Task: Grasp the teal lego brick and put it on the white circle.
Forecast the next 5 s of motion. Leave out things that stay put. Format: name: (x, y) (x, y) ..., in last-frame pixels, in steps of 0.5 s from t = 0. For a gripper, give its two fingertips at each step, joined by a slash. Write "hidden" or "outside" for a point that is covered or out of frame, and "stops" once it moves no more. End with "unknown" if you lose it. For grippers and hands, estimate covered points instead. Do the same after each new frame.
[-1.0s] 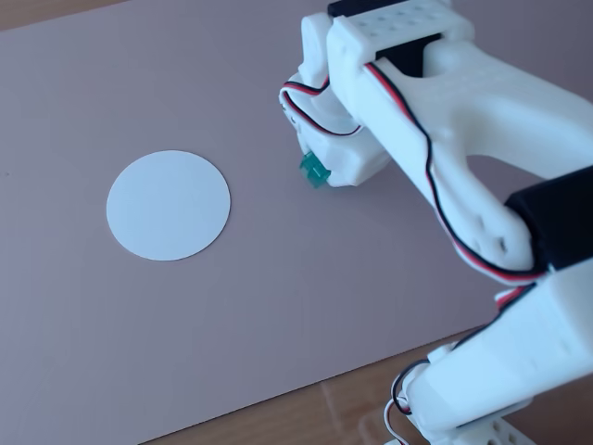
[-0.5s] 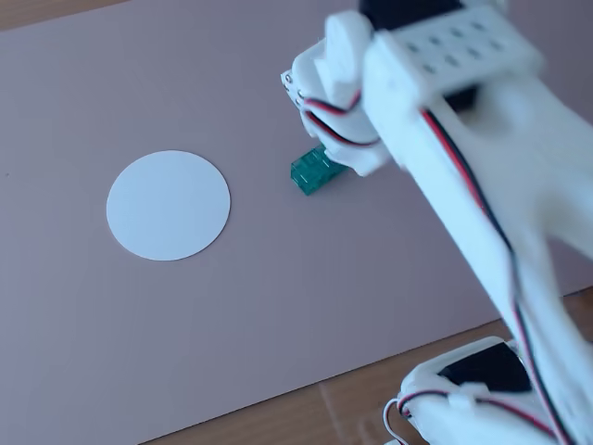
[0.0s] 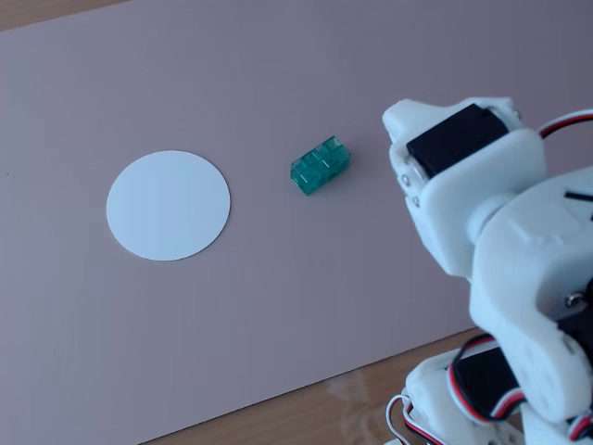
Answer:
teal lego brick: (321, 165) (321, 165) (321, 165) (321, 165) (321, 165) (321, 165) (322, 168) (299, 154) (234, 108) (200, 121) (189, 172)
gripper: (391, 122)/(391, 122) (384, 134)/(384, 134) (374, 187)/(374, 187) (373, 201)/(373, 201) (338, 124)/(338, 124) (335, 161)/(309, 124) (335, 185)/(312, 159) (336, 167)/(327, 154) (253, 84)/(243, 65) (183, 156)/(169, 144) (172, 192)/(150, 179)

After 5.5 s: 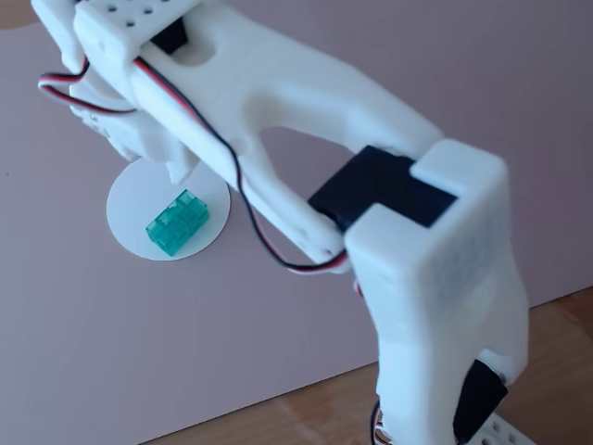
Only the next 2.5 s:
gripper: (173, 179)/(140, 157) (282, 16)/(282, 16) (396, 74)/(396, 74) (383, 156)/(383, 156) (378, 215)/(378, 215) (375, 224)/(375, 224)

